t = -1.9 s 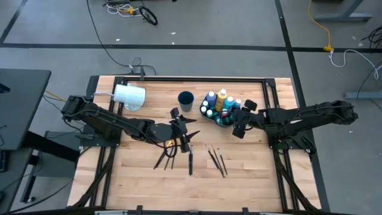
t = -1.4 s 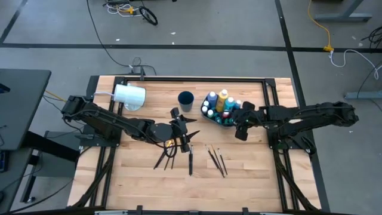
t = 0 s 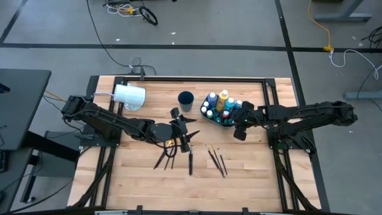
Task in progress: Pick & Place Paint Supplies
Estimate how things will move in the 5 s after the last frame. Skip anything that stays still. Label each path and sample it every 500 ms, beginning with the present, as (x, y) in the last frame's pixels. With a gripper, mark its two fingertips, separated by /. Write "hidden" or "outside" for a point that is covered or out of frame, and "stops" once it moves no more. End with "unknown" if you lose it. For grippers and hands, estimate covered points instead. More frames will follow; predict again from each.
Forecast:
robot's right gripper: (232, 124)/(234, 119) (234, 121)/(235, 116) (236, 119)/(235, 115) (234, 120)/(231, 117) (231, 120)/(228, 117) (230, 120)/(227, 116) (234, 116)/(230, 113) (237, 110)/(234, 107) (235, 110)/(231, 107) (229, 116)/(225, 112) (231, 108)/(226, 103)

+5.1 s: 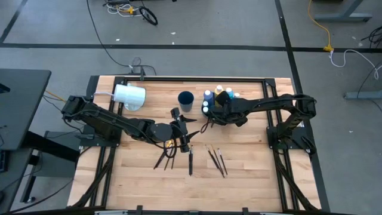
wide brown-bristled paintbrush: (162, 155) (162, 155) (162, 155) (162, 155) (162, 155) (162, 155) (162, 155) (163, 155) (164, 150) (167, 127) (173, 110)
robot's left gripper: (197, 120)/(199, 130) (196, 118)/(199, 128) (185, 112)/(188, 122) (181, 127)/(184, 135) (179, 133)/(183, 139) (168, 133)/(173, 138) (169, 134)/(175, 140) (170, 138)/(172, 140) (173, 142)/(173, 142) (177, 117)/(177, 117) (181, 89)/(181, 89)
robot's right gripper: (232, 109)/(228, 103) (231, 116)/(231, 109) (218, 131)/(217, 124) (215, 114)/(217, 108) (214, 118)/(216, 112) stops

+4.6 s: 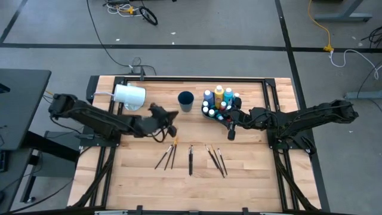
wide brown-bristled paintbrush: (168, 121) (174, 109) (180, 97) (186, 96) (188, 97) stops
robot's left gripper: (178, 113)/(178, 113) (182, 86)/(182, 86) (187, 79)/(187, 79) (191, 90)/(192, 91) (191, 89)/(192, 91) (187, 88)/(192, 95) (178, 126)/(180, 133) (173, 141)/(176, 147) (169, 142)/(173, 147) (170, 141)/(172, 144) (173, 143)/(174, 143)

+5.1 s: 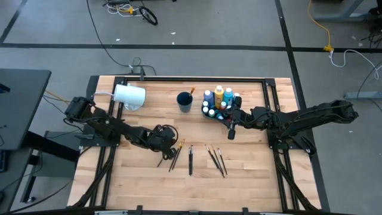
thin black paintbrush: (165, 154) (172, 134) (178, 113) (184, 93) hidden (187, 99) stops
black paintbrush with gold ferrule: (175, 157) (175, 157) (175, 157) (175, 157) (175, 157) (175, 157) (175, 157) (175, 157) (175, 157) (174, 157) (170, 148)
orange-tipped paintbrush: (178, 154) (178, 154) (178, 154) (178, 154) (178, 154) (178, 154) (178, 154) (178, 154) (178, 154) (176, 154) (172, 147)
robot's left gripper: (176, 141)/(176, 142) (185, 122)/(185, 122) (192, 88)/(192, 88) (192, 77)/(192, 77) (193, 87)/(193, 88) (195, 95)/(195, 96) (186, 112)/(187, 112) (180, 131)/(181, 131) (183, 139)/(185, 143) (180, 139)/(182, 144) (179, 141)/(179, 141)
robot's right gripper: (214, 118)/(216, 111) (214, 118)/(216, 111) (214, 118)/(216, 112) (214, 118)/(216, 112) (214, 118)/(216, 112) (214, 119)/(216, 113) (212, 130)/(212, 123) (205, 139)/(204, 130) (202, 147)/(201, 139) stops

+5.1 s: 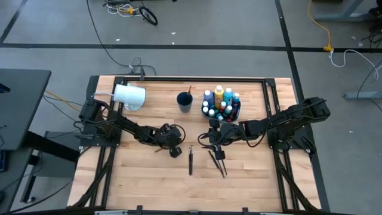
black paintbrush with gold ferrule: (169, 146) (172, 142) (175, 138) (177, 120) (180, 100) (185, 94) (187, 98) (189, 100) stops
orange-tipped paintbrush: (171, 146) (174, 142) (177, 139) (179, 136) stops
robot's left gripper: (180, 141)/(180, 141) (183, 139)/(183, 139) (188, 132)/(188, 132) (190, 116)/(190, 116) (189, 88)/(189, 88) (193, 86)/(193, 86) (190, 90)/(192, 91) (193, 95)/(195, 97) (195, 102)/(197, 104) stops
robot's right gripper: (202, 148)/(201, 139) (202, 148)/(201, 139) (199, 144)/(199, 135) (197, 146)/(197, 138) (197, 146)/(196, 138) (196, 146)/(196, 137) (197, 146)/(196, 138) (211, 157)/(211, 149) (220, 156)/(222, 149) (218, 152)/(221, 145) (219, 151)/(221, 145)

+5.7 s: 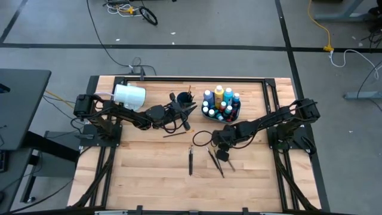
thin black paintbrush: (227, 159) (232, 159) (235, 159) (236, 157) (230, 156) (216, 135) (198, 102) (192, 94) (189, 97) stops
robot's left gripper: (196, 103)/(197, 106) (196, 103)/(197, 106) (196, 105)/(198, 108) (197, 105)/(198, 108) (197, 105)/(198, 108) (190, 98)/(192, 101) (177, 92)/(179, 95) (178, 94)/(180, 97) (179, 96)/(181, 99) (180, 100)/(182, 103) (183, 118)/(184, 121)
robot's right gripper: (219, 148)/(219, 148) (224, 153)/(225, 148) (224, 153)/(226, 147) (227, 149)/(227, 148) (219, 152)/(219, 152) (198, 126)/(198, 126) (187, 94)/(187, 94) (186, 88)/(186, 88) (184, 94)/(186, 92) (183, 104)/(185, 99) (199, 114)/(200, 108)

